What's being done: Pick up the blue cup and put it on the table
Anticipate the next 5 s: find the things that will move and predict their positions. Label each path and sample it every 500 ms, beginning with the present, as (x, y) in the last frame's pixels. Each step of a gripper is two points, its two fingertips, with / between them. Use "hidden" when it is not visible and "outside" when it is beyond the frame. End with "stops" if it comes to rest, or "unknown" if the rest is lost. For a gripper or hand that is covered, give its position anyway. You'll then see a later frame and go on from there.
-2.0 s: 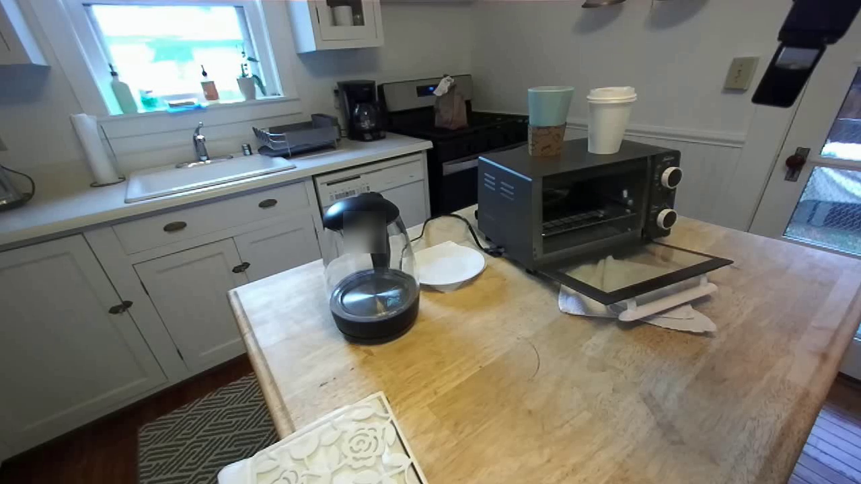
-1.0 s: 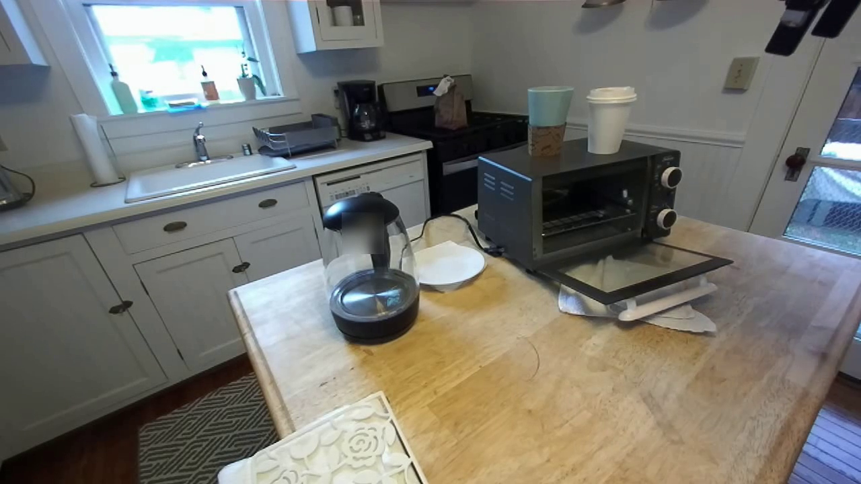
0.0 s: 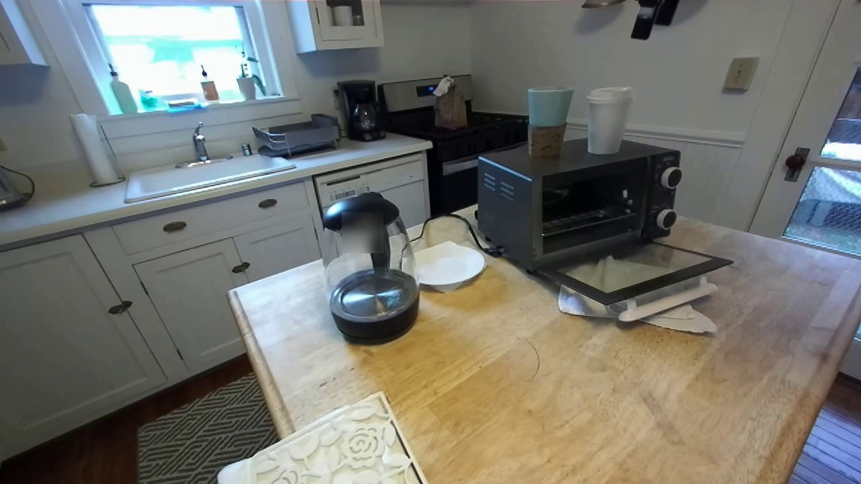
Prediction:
light blue cup: (548, 120) (548, 120) (548, 120) (548, 120) (548, 120) (548, 120) (548, 120) (548, 120) (553, 114) (538, 98) (538, 45)
brown cardboard cup sleeve: (546, 140) (546, 140) (546, 140) (546, 140) (546, 140) (546, 140) (546, 140) (546, 140) (549, 138) (534, 141) (529, 141)
gripper: (664, 23)/(642, 37) (656, 20)/(634, 33) (576, 49)/(555, 66) (537, 65)/(516, 83) (549, 67)/(526, 84) (557, 73)/(533, 89) (555, 85)/(531, 100) (557, 93)/(542, 102) (546, 97)/(545, 97) (534, 79)/(533, 80) outside

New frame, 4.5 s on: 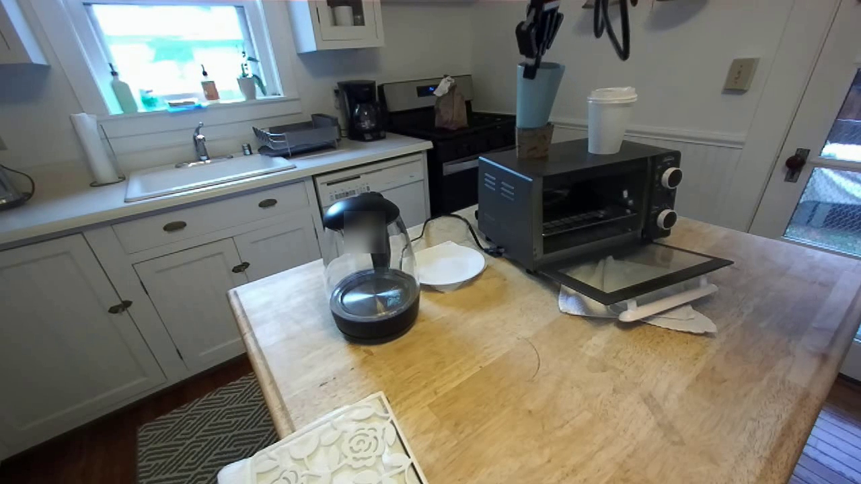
light blue cup: (537, 97) (538, 41) (567, 24) (597, 89) (632, 227) (613, 283) (575, 307) (511, 286) (474, 276) (480, 283) (477, 287)
gripper: (532, 75)/(531, 75) outside outside (607, 33)/(609, 32) (662, 185)/(665, 185) (636, 245)/(638, 246) (572, 308)/(574, 310) (488, 261)/(488, 262) (478, 266)/(479, 268) (495, 284)/(496, 286) (478, 280)/(478, 282)

